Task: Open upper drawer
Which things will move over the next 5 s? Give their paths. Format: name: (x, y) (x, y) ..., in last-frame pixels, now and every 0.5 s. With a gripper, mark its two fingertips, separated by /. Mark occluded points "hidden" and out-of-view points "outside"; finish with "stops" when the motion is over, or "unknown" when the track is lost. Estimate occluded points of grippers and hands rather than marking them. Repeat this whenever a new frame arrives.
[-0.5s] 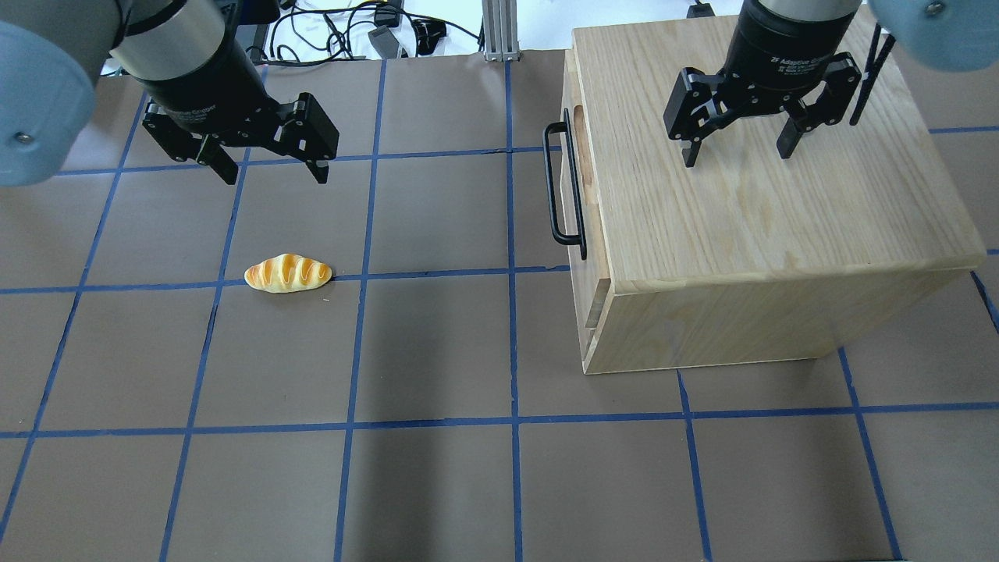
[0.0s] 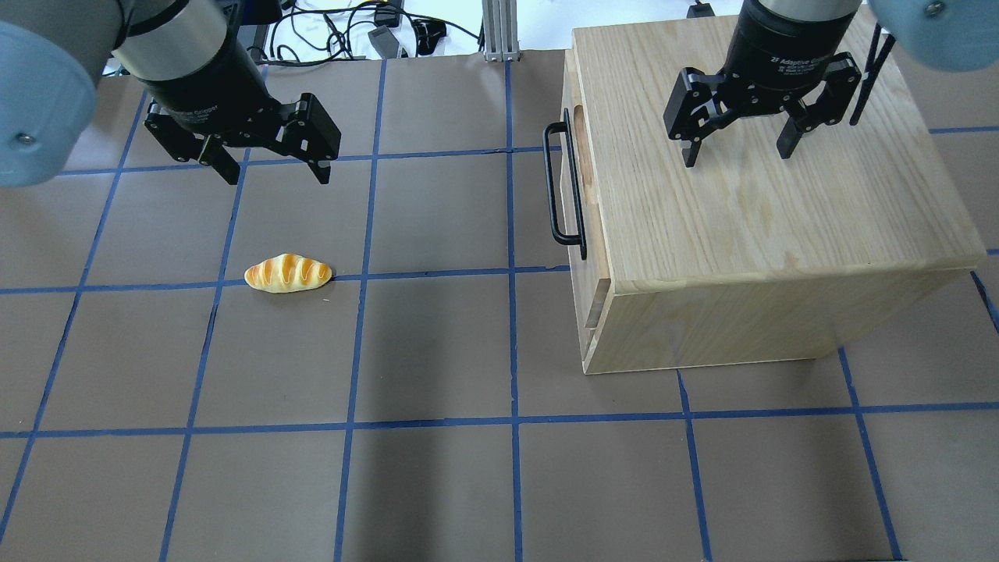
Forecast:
wooden upper drawer with black handle: (701, 189) (701, 189) (701, 189) (701, 189) (701, 189) (701, 189) (701, 189) (679, 190) (614, 193) (549, 196) (504, 198)
robot's left gripper: (240, 178)/(324, 177) (240, 178)/(324, 177) (245, 185)/(328, 184) (260, 181)/(341, 178) (366, 166)/(439, 157) (469, 165)/(537, 148) (495, 178)/(560, 162) (487, 189)/(550, 174) (431, 181)/(492, 164) (354, 183)/(416, 170) (293, 184)/(355, 169)

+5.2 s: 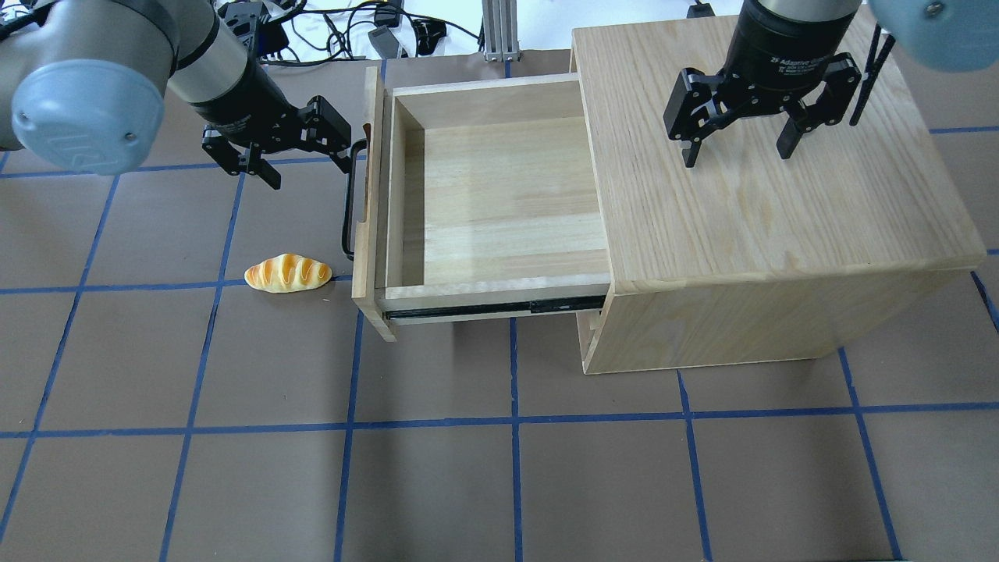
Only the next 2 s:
robot's left gripper: (279, 182)/(344, 167) (222, 185)/(302, 176) (199, 176)/(286, 172) (215, 167)/(298, 163) (225, 173)/(307, 172)

